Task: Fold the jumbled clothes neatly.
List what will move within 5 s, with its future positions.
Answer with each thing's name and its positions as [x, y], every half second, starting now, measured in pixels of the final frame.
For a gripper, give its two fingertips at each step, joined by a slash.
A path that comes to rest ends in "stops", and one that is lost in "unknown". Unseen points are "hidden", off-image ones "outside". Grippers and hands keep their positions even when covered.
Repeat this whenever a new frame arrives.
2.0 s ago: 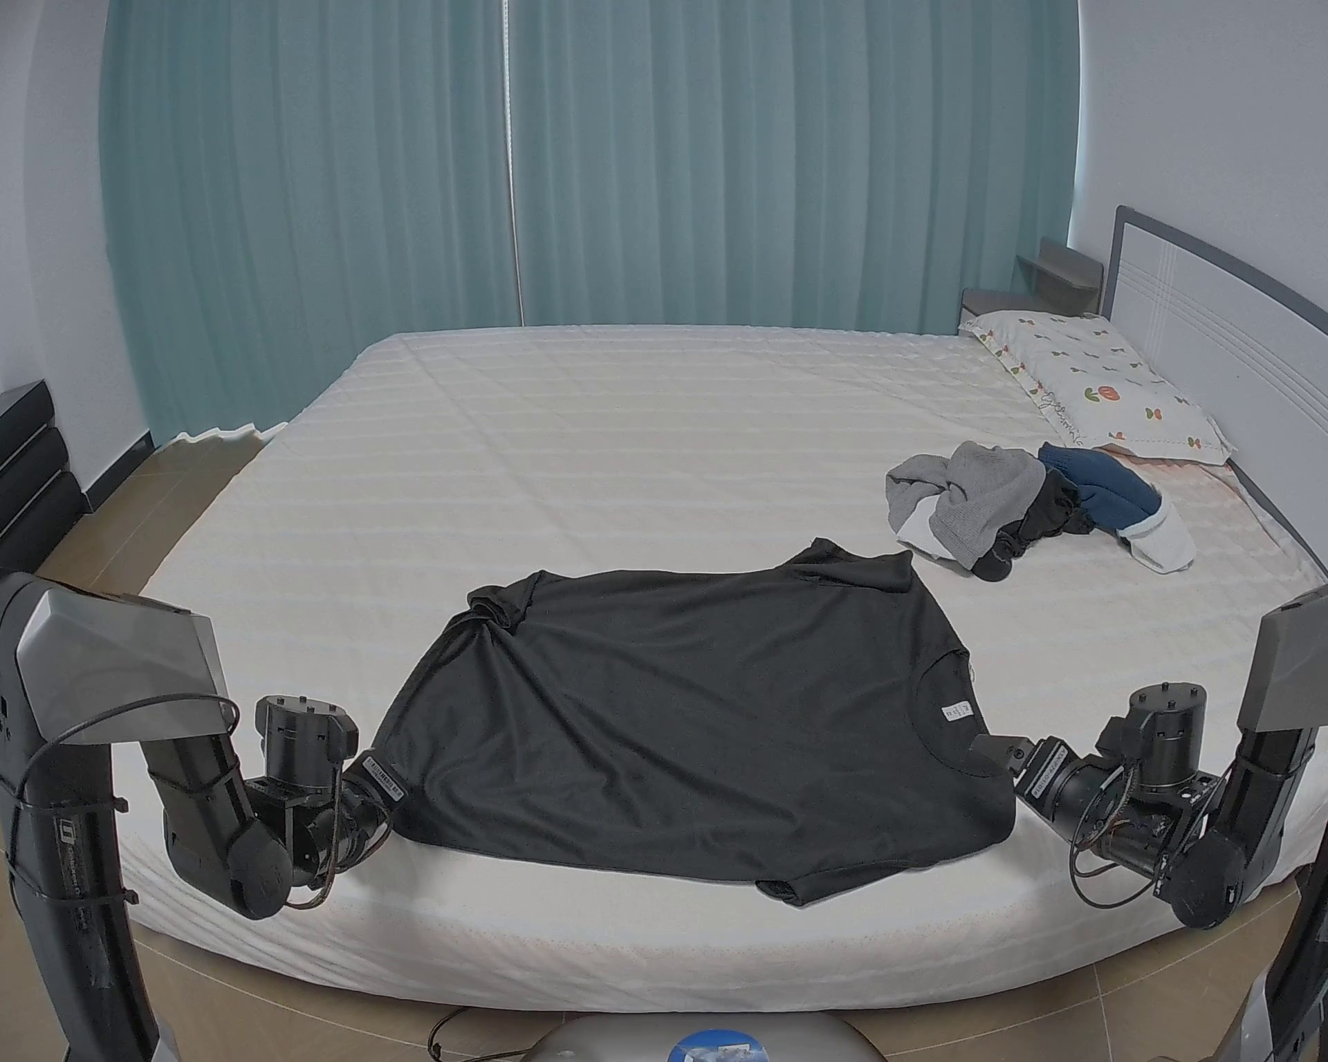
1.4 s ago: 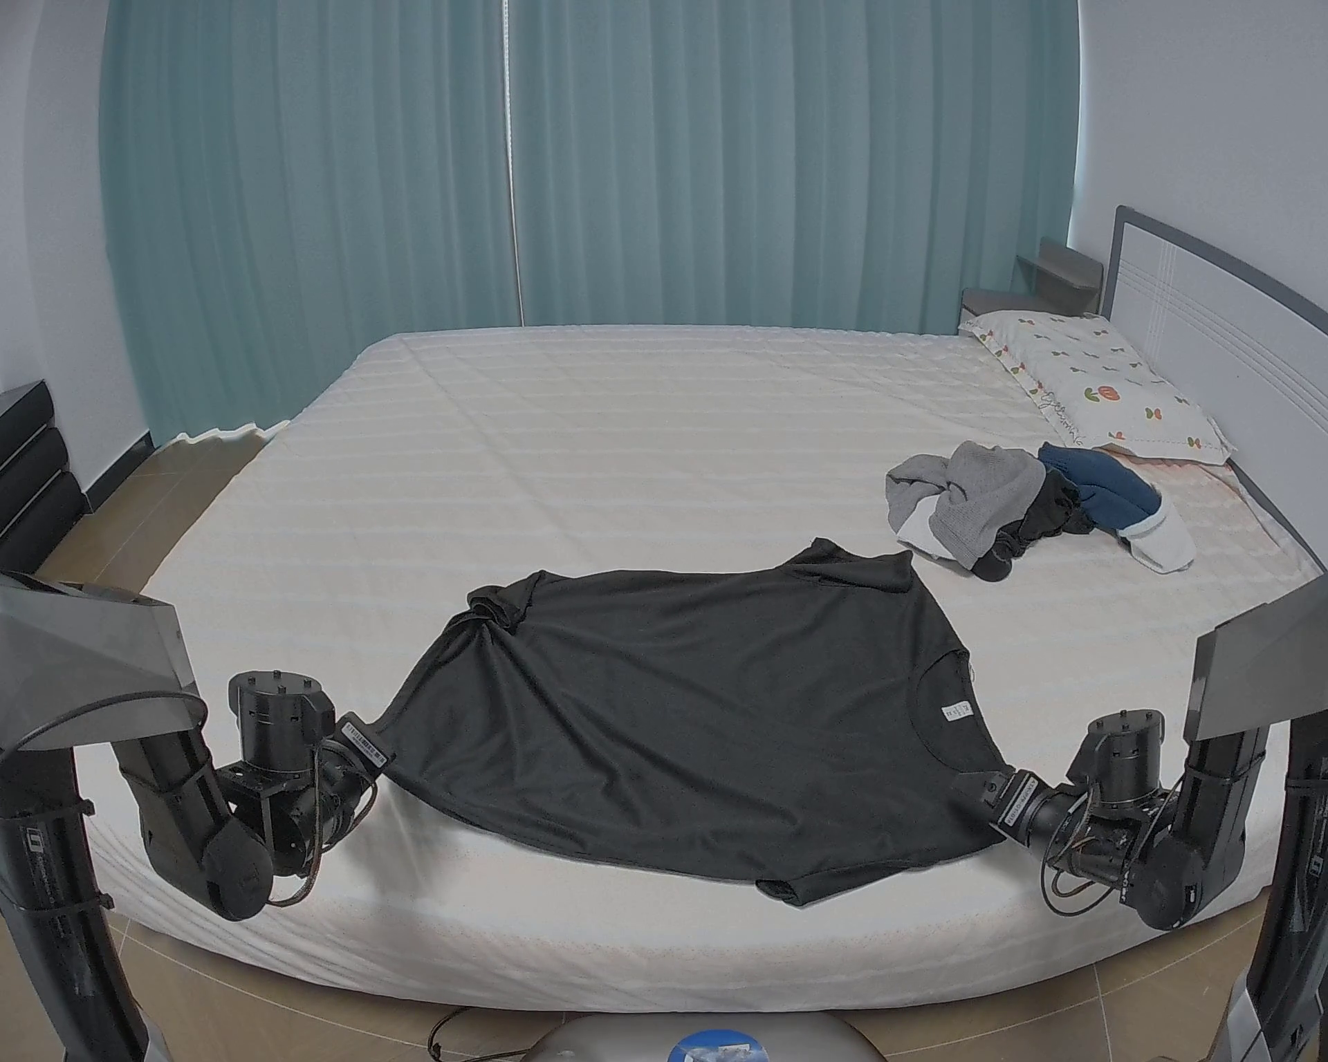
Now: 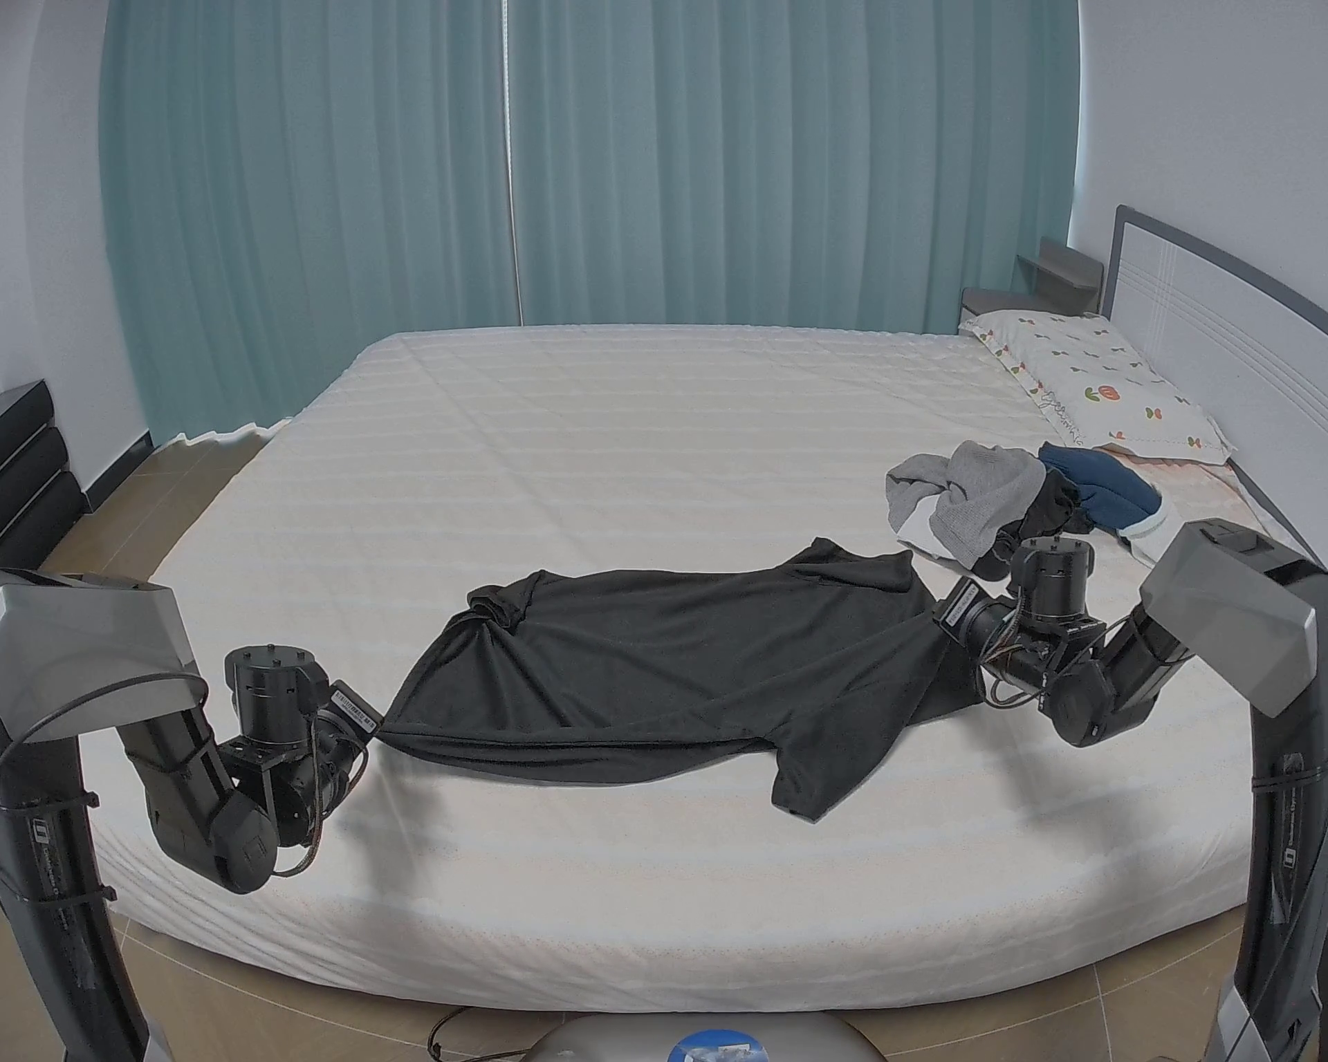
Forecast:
black T-shirt: [687, 674] [687, 674] [687, 674] [687, 674] [687, 674] [699, 695] [714, 722] [727, 745] [728, 758] stops
robot's left gripper: [350, 717]/[353, 714] [353, 730]/[356, 726] [353, 737]/[356, 734] [354, 741]/[357, 738] [355, 741]/[358, 738] [367, 760]/[370, 756] [401, 814]/[406, 812] [383, 866]/[388, 865] [401, 888]/[412, 887] [349, 852]/[443, 828] [353, 802]/[436, 754]
robot's right gripper: [940, 599]/[943, 602] [891, 625]/[948, 664] [902, 660]/[967, 699] [838, 740]/[910, 771] [826, 729]/[875, 752] [901, 752]/[905, 754] [976, 779]/[980, 781] [1024, 883]/[1028, 884] [1000, 885]/[1029, 888] [977, 783]/[1046, 818] [976, 745]/[1033, 797]

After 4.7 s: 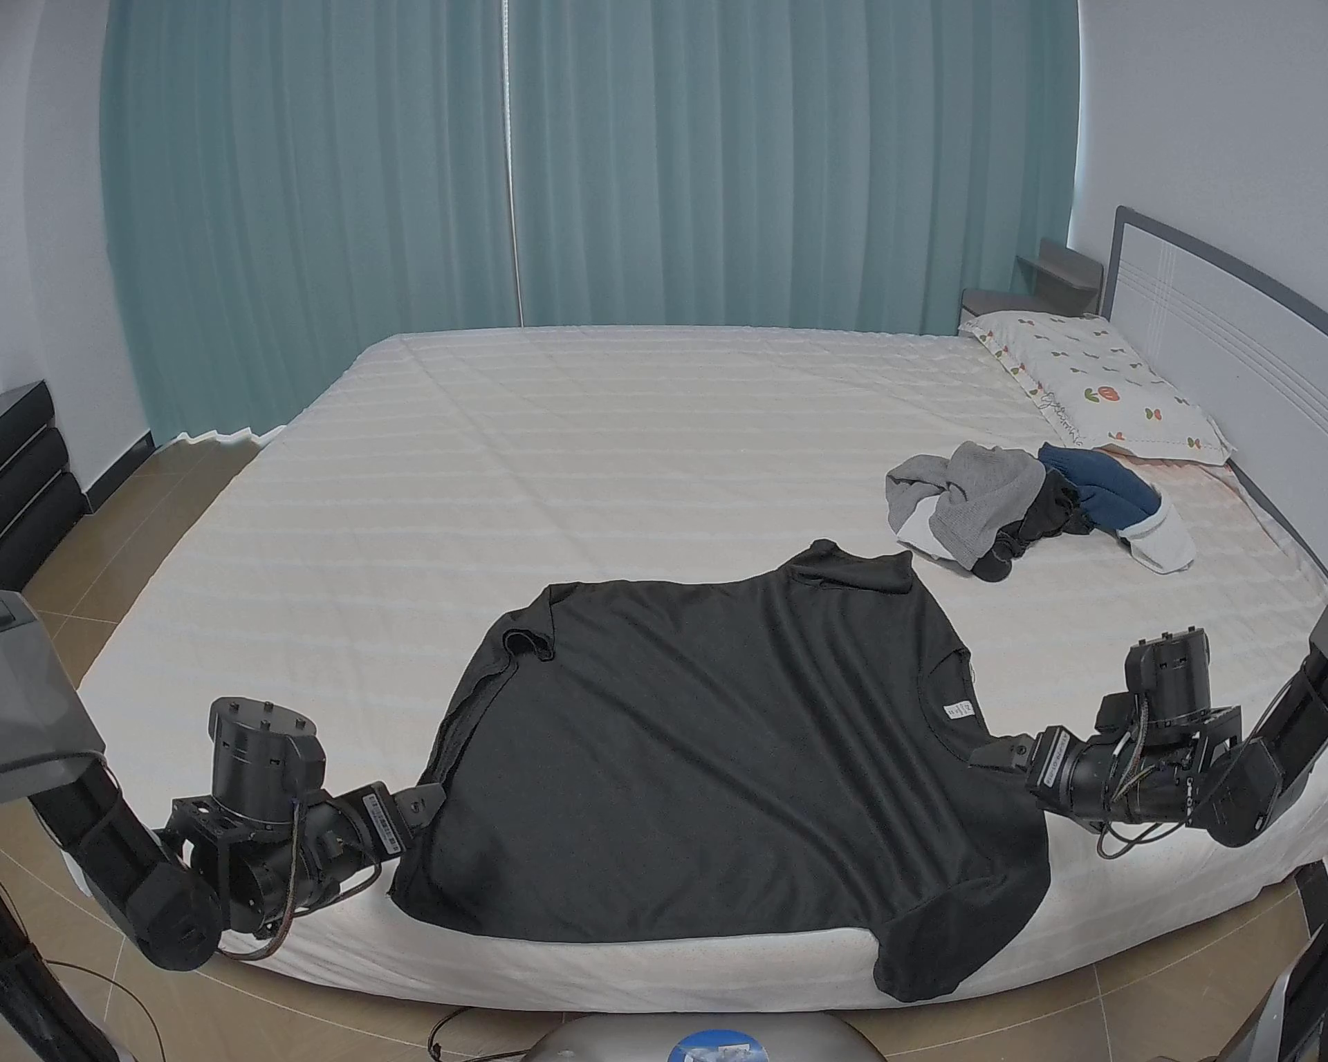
black T-shirt: [726, 765] [726, 765] [710, 777] [704, 810] [703, 817] [703, 817] [703, 817] [702, 816] [690, 805] [678, 794] [678, 796]
robot's left gripper: [343, 823]/[433, 789] [356, 804]/[438, 755] [358, 804]/[437, 752] [365, 769]/[443, 713] [428, 699]/[502, 642] [486, 709]/[557, 656] [496, 694]/[563, 641] [491, 660]/[498, 654] [423, 596]/[427, 593] [406, 607]/[409, 604] [406, 618]/[409, 616]
robot's right gripper: [980, 746]/[1042, 790] [975, 749]/[1033, 801] [972, 755]/[1030, 806] [971, 758]/[1030, 809] [964, 753]/[1022, 802] [963, 758]/[1021, 806] [963, 759]/[1021, 807] [963, 759]/[1021, 808] [963, 760]/[1021, 808] [964, 701]/[1019, 751] [923, 637]/[983, 675]

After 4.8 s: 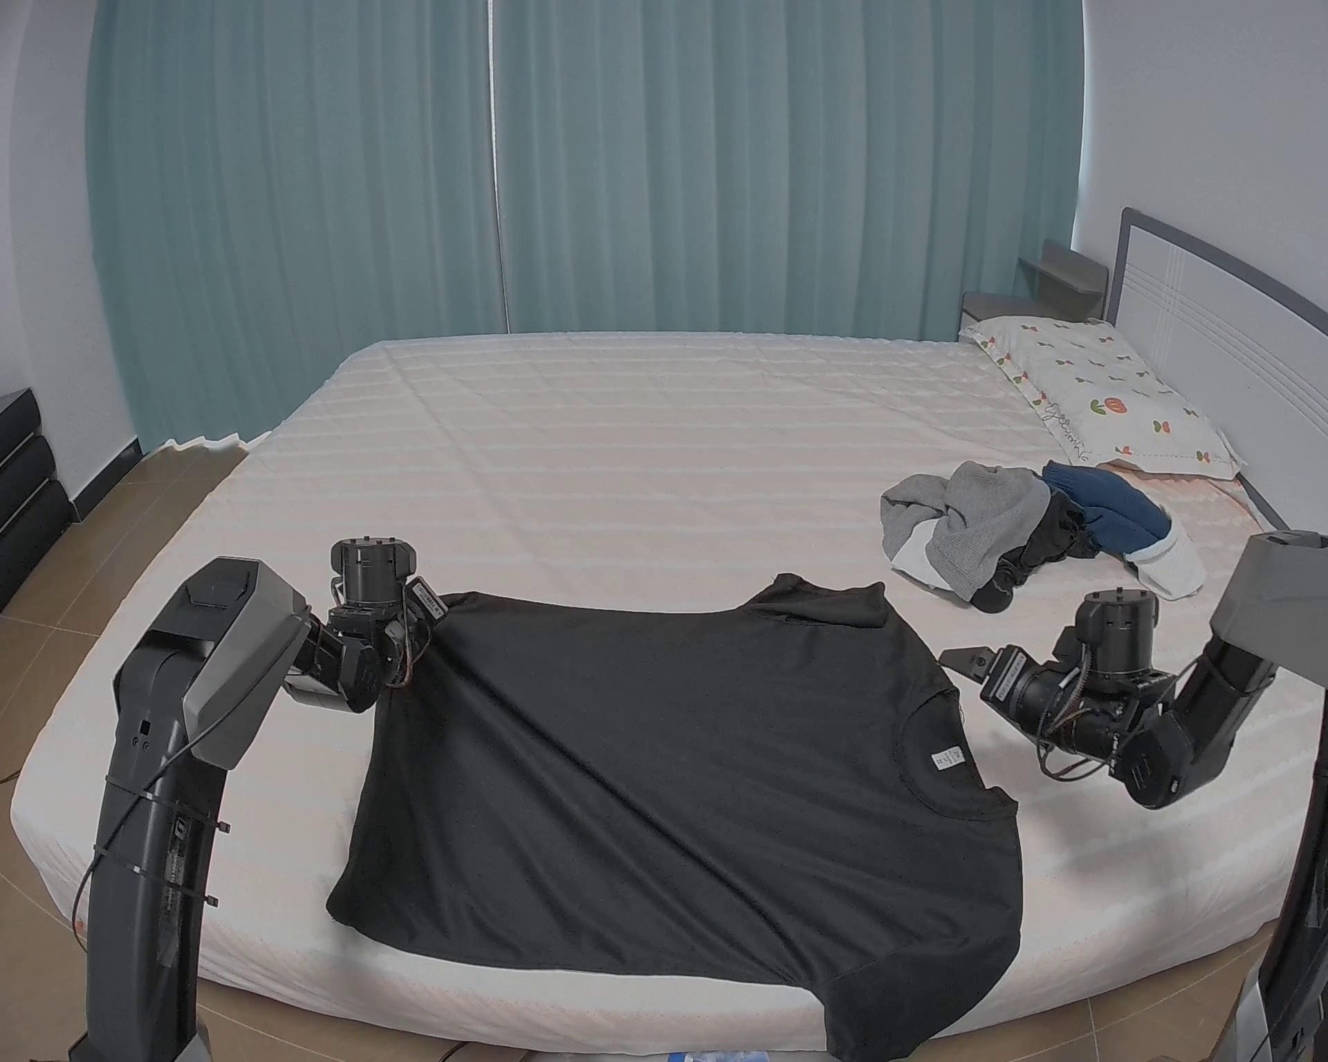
black T-shirt: [678, 796] [678, 796] [682, 793] [689, 783] [697, 774] [696, 784] [695, 788] [695, 788] [696, 780] [699, 743] [699, 738]
robot's left gripper: [406, 613]/[410, 610] [405, 622]/[409, 619] [409, 619]/[412, 616] [415, 615]/[419, 613] [425, 607]/[429, 604] [424, 612]/[446, 596] [385, 635]/[447, 587] [337, 666]/[405, 613] [320, 793]/[388, 739] [343, 853]/[408, 806] [343, 883]/[409, 836]
robot's right gripper: [944, 647]/[1000, 694] [900, 627]/[960, 660] [909, 637]/[922, 646] [941, 582]/[944, 585] [956, 565]/[959, 567] [941, 583]/[959, 598] [947, 587]/[1000, 631] [986, 638]/[1042, 686] [1014, 761]/[1064, 804] [1013, 808]/[1062, 847] [1006, 820]/[1056, 857]

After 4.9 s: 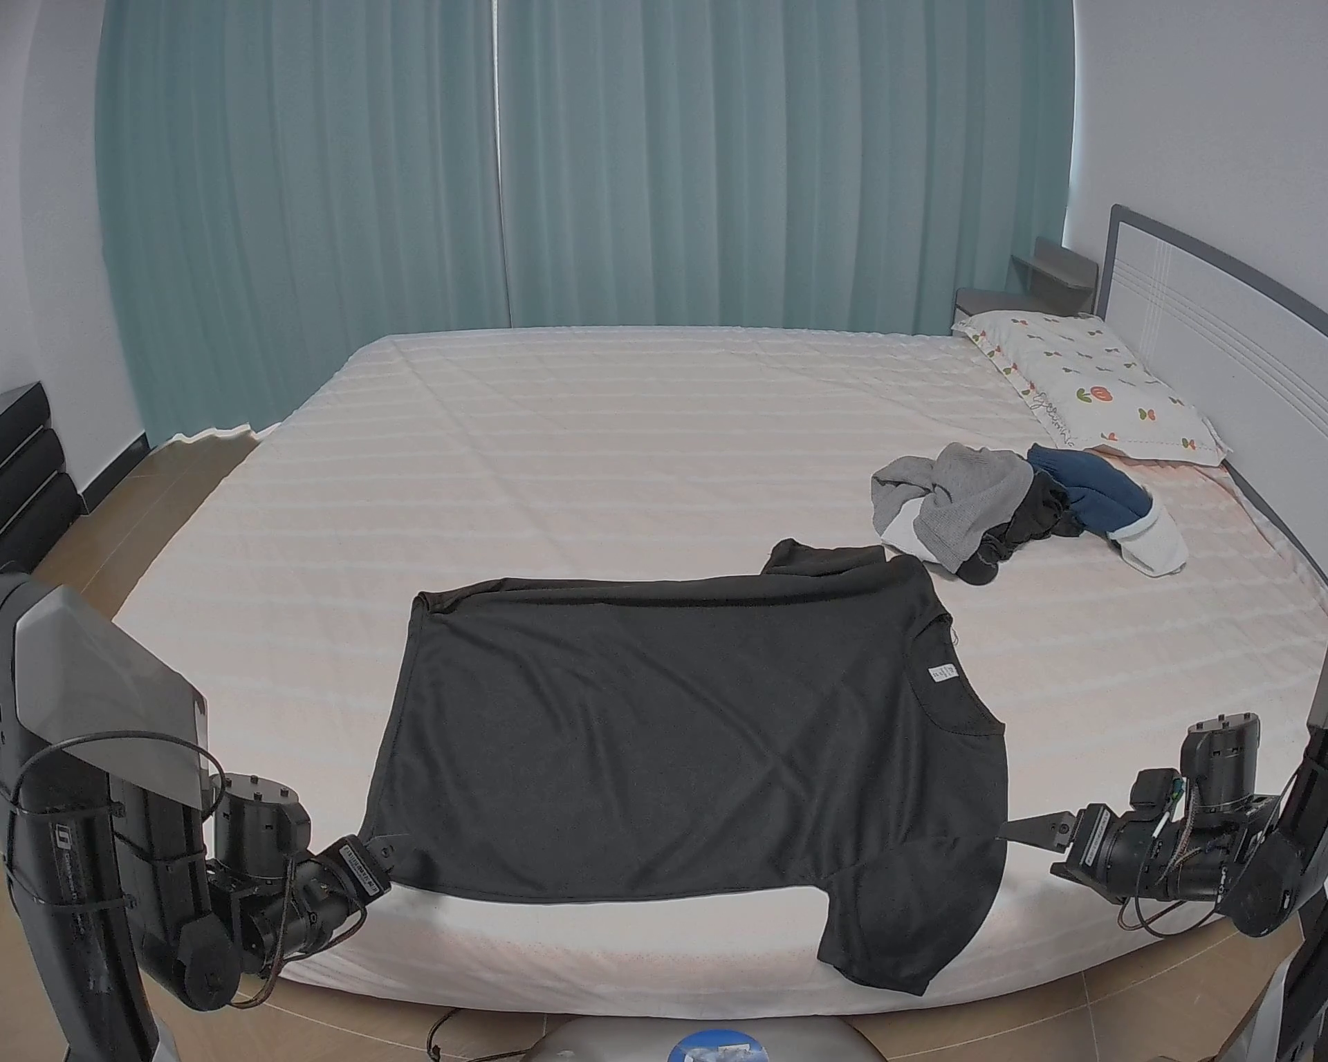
robot's left gripper: [341, 888]/[408, 844] [359, 876]/[420, 825] [353, 861]/[409, 802] [362, 872]/[418, 813] [371, 863]/[409, 821] [371, 840]/[374, 836] stops
robot's right gripper: [1006, 821]/[1056, 858] [1003, 823]/[1053, 859] [1003, 823]/[1053, 859] [1004, 822]/[1054, 859] [1007, 809]/[1055, 846] [998, 824]/[1049, 860] [979, 809]/[1036, 840] [963, 810]/[994, 826] [979, 768]/[983, 771] [954, 741]/[1005, 768] [972, 820]/[1029, 840]

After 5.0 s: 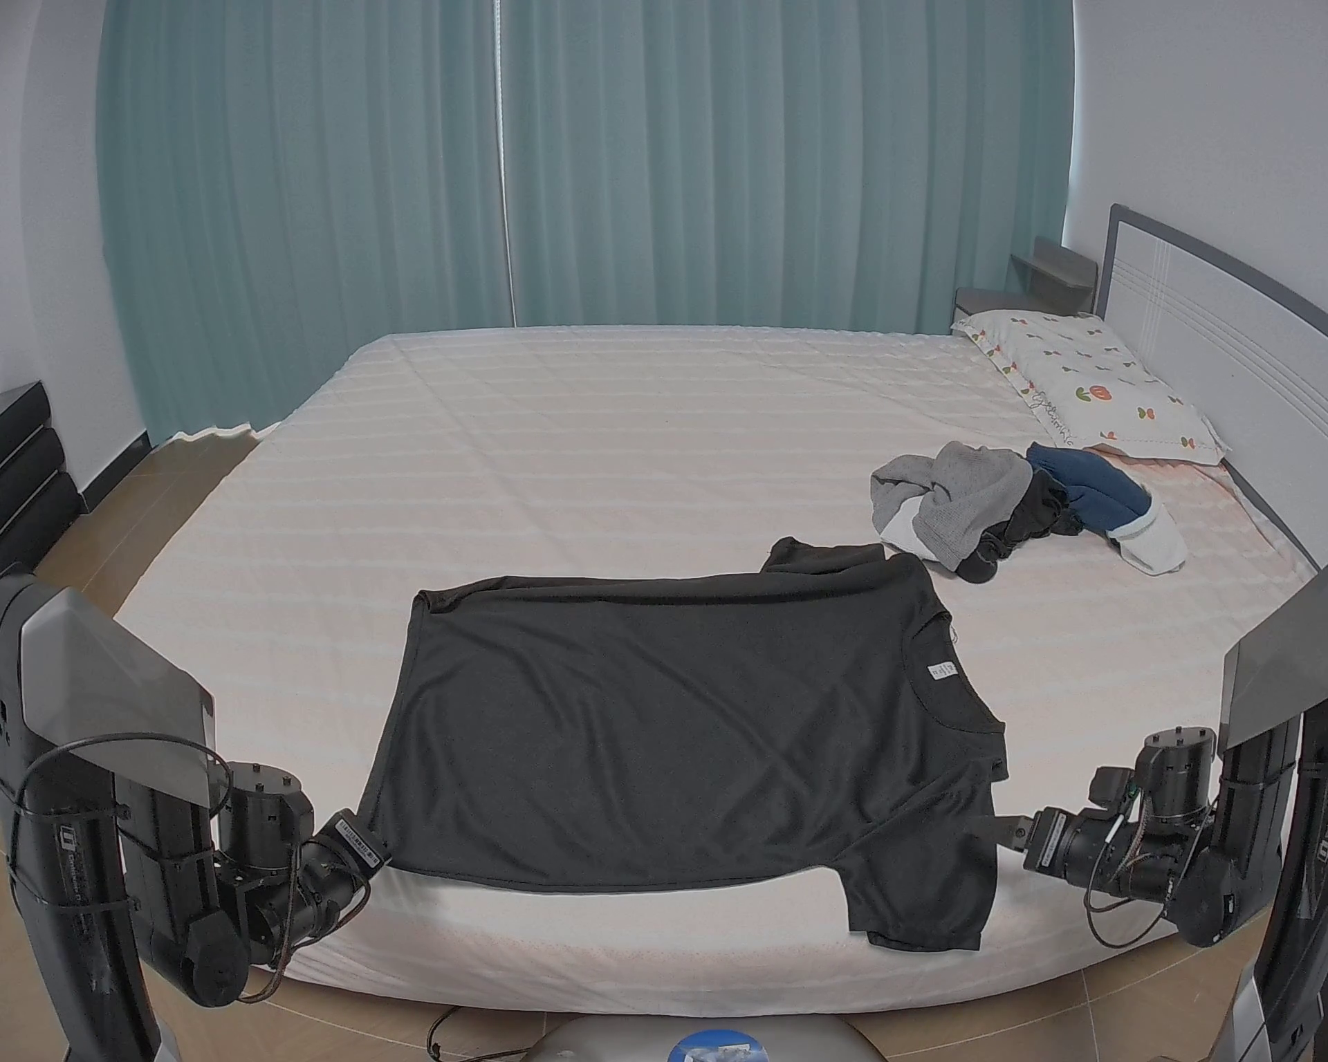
black T-shirt: [697, 732] [697, 732] [697, 732] [698, 734] [700, 746] [702, 757] [707, 776] [712, 801] [714, 825] [716, 807] [709, 781]
robot's left gripper: [373, 844]/[377, 841] [373, 845]/[377, 841] [373, 844]/[376, 840] [373, 846]/[376, 843] [349, 856]/[354, 854] [354, 897]/[358, 895] [348, 934]/[353, 933] [336, 959]/[341, 958] [325, 986]/[331, 986] [335, 921]/[341, 919] [339, 841]/[345, 839]
robot's right gripper: [972, 820]/[1029, 840] [950, 857]/[1002, 873] [939, 846]/[992, 864] [980, 853]/[983, 854] [1016, 851]/[1019, 851] [1028, 894]/[1032, 894] [1049, 908]/[1053, 908] [1066, 938]/[1070, 938] [1079, 959]/[1082, 959] [1093, 908]/[1097, 907] [1077, 821]/[1081, 822]

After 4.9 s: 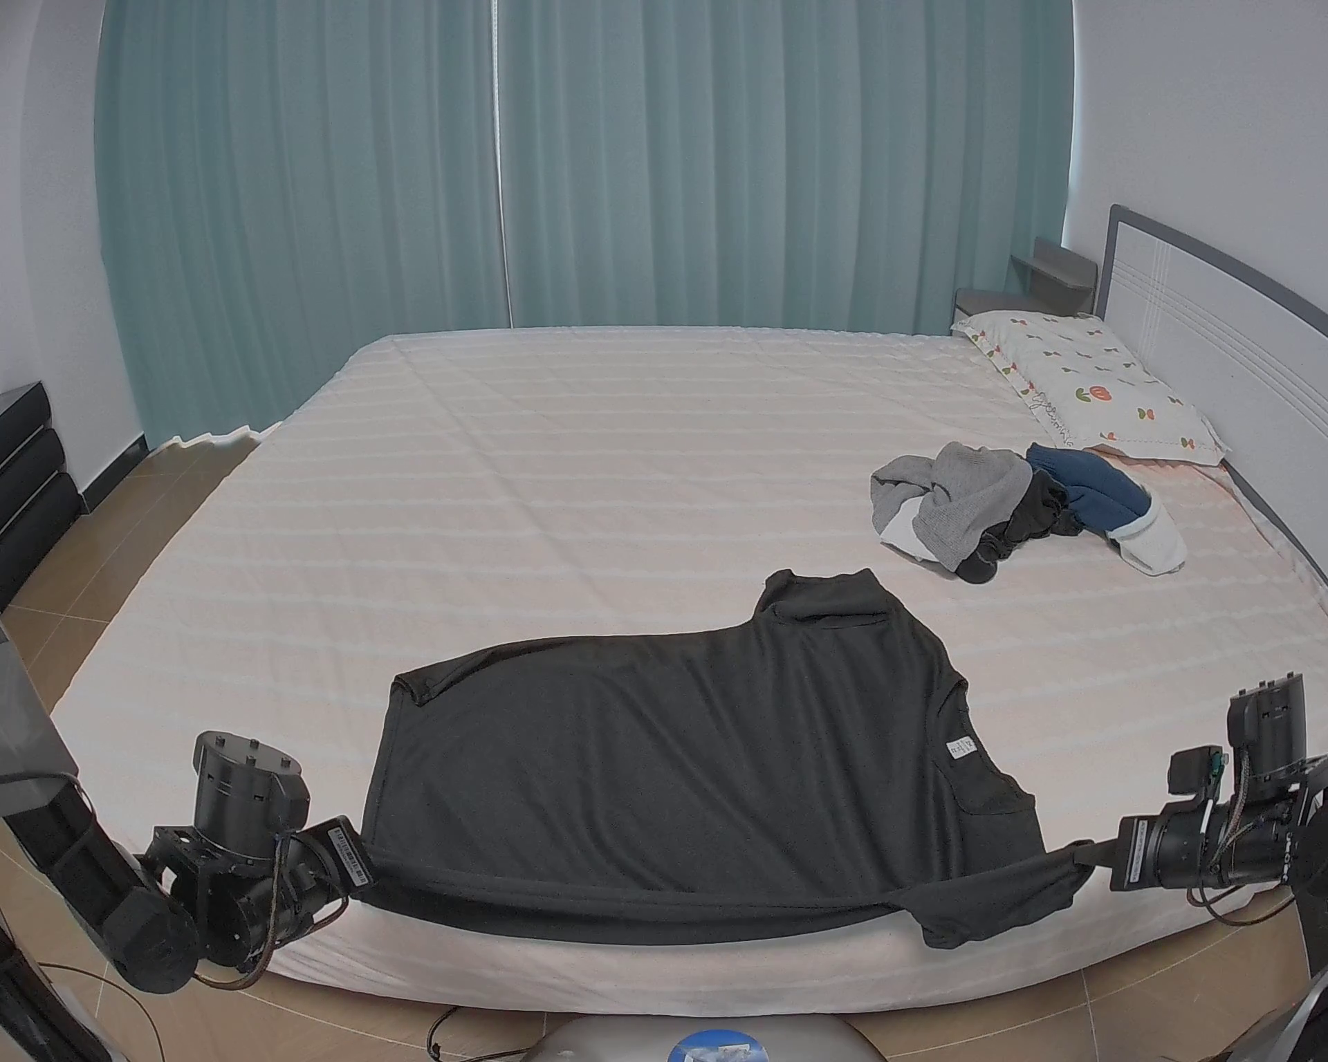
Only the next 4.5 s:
robot's left gripper: [340, 846]/[345, 844] [327, 823]/[332, 821] [324, 832]/[329, 830] [344, 816]/[349, 813] [361, 795]/[365, 793] [366, 802]/[371, 799] [375, 803]/[379, 800] [377, 799]/[382, 796] [343, 821]/[418, 777] [342, 814]/[404, 754]
robot's right gripper: [1082, 838]/[1085, 837] [1082, 785]/[1085, 785] [1085, 797]/[1089, 798] [1054, 770]/[1058, 771] [1029, 749]/[1033, 750] [1010, 742]/[1013, 744] [999, 750]/[1002, 751] [990, 753]/[994, 755] [962, 731]/[1021, 760] [993, 723]/[1043, 774]

